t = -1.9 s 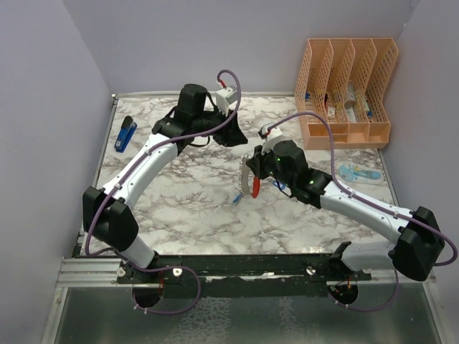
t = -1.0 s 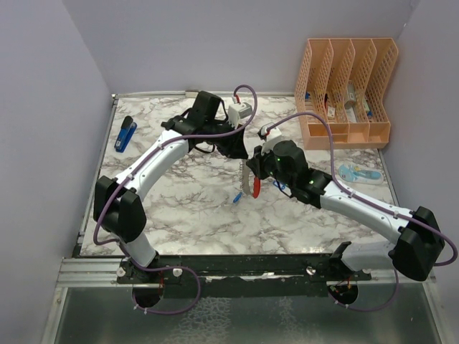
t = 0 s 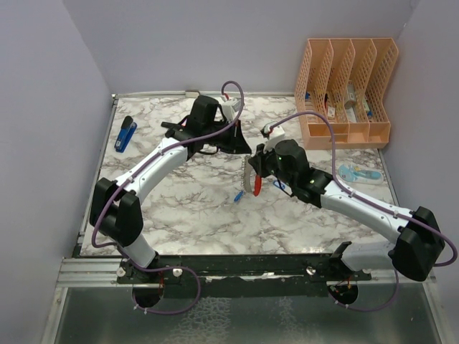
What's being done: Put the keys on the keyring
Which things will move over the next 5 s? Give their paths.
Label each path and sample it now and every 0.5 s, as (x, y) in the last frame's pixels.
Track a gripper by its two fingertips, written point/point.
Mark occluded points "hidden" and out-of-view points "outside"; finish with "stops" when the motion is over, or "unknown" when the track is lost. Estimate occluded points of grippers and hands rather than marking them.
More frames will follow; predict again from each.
metal keyring with red handle: (252, 176) (252, 176) (249, 176) (248, 176) (246, 176) (245, 176) (243, 176) (240, 175) (237, 174) (234, 173) (232, 173)
key with blue tag: (239, 196) (240, 196) (237, 195) (236, 195) (233, 196) (232, 196) (229, 196) (226, 195) (224, 192) (222, 189) (219, 192)
robot's left gripper: (251, 150)/(251, 150) (251, 151)/(251, 151) (252, 149)/(252, 149) (251, 148)/(251, 148) (250, 147)/(250, 147) (248, 147)/(248, 147) (246, 146)/(246, 146) (245, 142)/(245, 142) (244, 140)/(244, 140) (243, 138)/(243, 138) (237, 137)/(246, 137)
robot's right gripper: (249, 160)/(250, 159) (249, 161)/(250, 160) (248, 159)/(249, 159) (247, 158)/(249, 158) (249, 158)/(250, 157) (246, 158)/(247, 158) (244, 158)/(246, 158) (241, 156)/(243, 156) (242, 153)/(243, 154) (240, 151)/(242, 151) (236, 152)/(237, 152)

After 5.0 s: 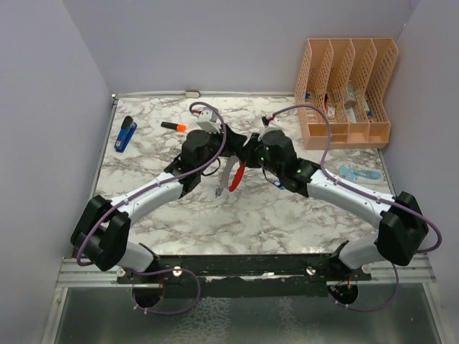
metal keyring with red handle: (232, 173) (253, 180) (257, 176) (258, 174) (259, 174) (259, 174) (255, 176) (250, 178) (243, 178) (244, 179) (247, 181)
key with blue tag: (219, 192) (245, 198) (251, 188) (248, 188) (249, 187) (250, 186) (245, 189) (239, 190) (231, 196) (233, 195) (237, 194)
robot's left gripper: (237, 137)/(246, 137) (224, 119)/(231, 120) (243, 143)/(246, 143) (247, 154)/(250, 155) (250, 157)/(250, 157) (250, 156)/(250, 156) (249, 154)/(249, 154) (247, 151)/(247, 151) (250, 148)/(250, 148) (234, 133)/(240, 135) (241, 150)/(247, 152)
robot's right gripper: (236, 152)/(237, 152) (250, 165)/(252, 164) (252, 165)/(254, 163) (253, 161)/(254, 160) (252, 161)/(254, 159) (252, 162)/(253, 160) (250, 164)/(251, 163) (247, 163)/(249, 162) (238, 164)/(239, 163) (241, 164)/(243, 163) (243, 167)/(245, 166)

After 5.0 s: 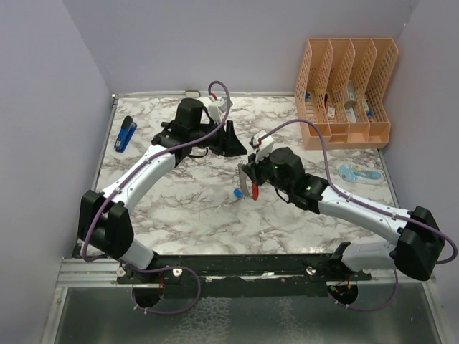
robot's left gripper: (241, 149)/(247, 151) (243, 157)/(247, 158) (243, 161)/(245, 161) (243, 161)/(243, 161) (243, 160)/(243, 160) (244, 160)/(245, 160) (247, 161)/(248, 161) (248, 162)/(248, 162) (246, 163)/(246, 163) stops

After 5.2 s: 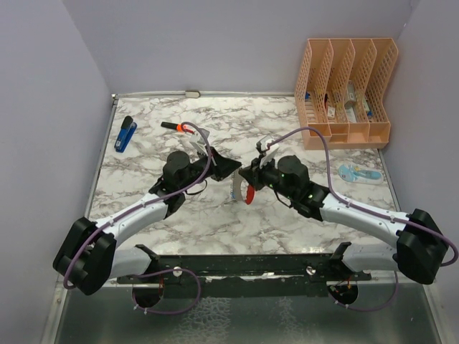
metal keyring with red handle: (242, 186) (240, 187) (234, 191) (226, 196) (215, 211) (203, 230) (199, 237) (195, 240) (195, 234) (220, 197) (232, 183)
key with blue tag: (234, 198) (231, 198) (225, 199) (215, 199) (205, 222) (195, 250) (191, 262) (189, 262) (185, 259) (205, 220) (216, 203)
second key with blue tag: hidden hidden hidden hidden hidden (200, 211) (200, 211) hidden (186, 200) (205, 180) (217, 169)
robot's left gripper: (240, 163)/(241, 163) (240, 162)/(240, 162) (240, 161)/(240, 161) (239, 161)/(239, 161) (235, 157)/(235, 157) (163, 113)/(171, 113) (134, 129)/(160, 131) (135, 139)/(162, 141) (140, 146)/(166, 148) (142, 150)/(167, 153) (155, 157)/(177, 163)
robot's right gripper: (239, 171)/(240, 170) (237, 171)/(238, 170) (235, 171)/(236, 170) (226, 178)/(228, 176) (229, 182)/(234, 174) (224, 202)/(230, 195) (213, 224)/(223, 213) (207, 240)/(216, 226) (194, 235)/(207, 219) (227, 180)/(243, 171) (237, 175)/(251, 165)

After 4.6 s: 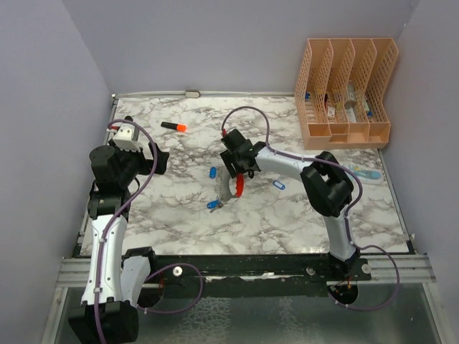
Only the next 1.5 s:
second key with blue tag: (213, 173) (218, 168) stops
robot's left gripper: (142, 149)/(168, 152) (156, 163)/(179, 171) (162, 164)/(183, 171) (163, 161)/(184, 167)
robot's right gripper: (235, 173)/(250, 165) (233, 177)/(247, 167) (238, 192)/(239, 192) (233, 175)/(255, 164)

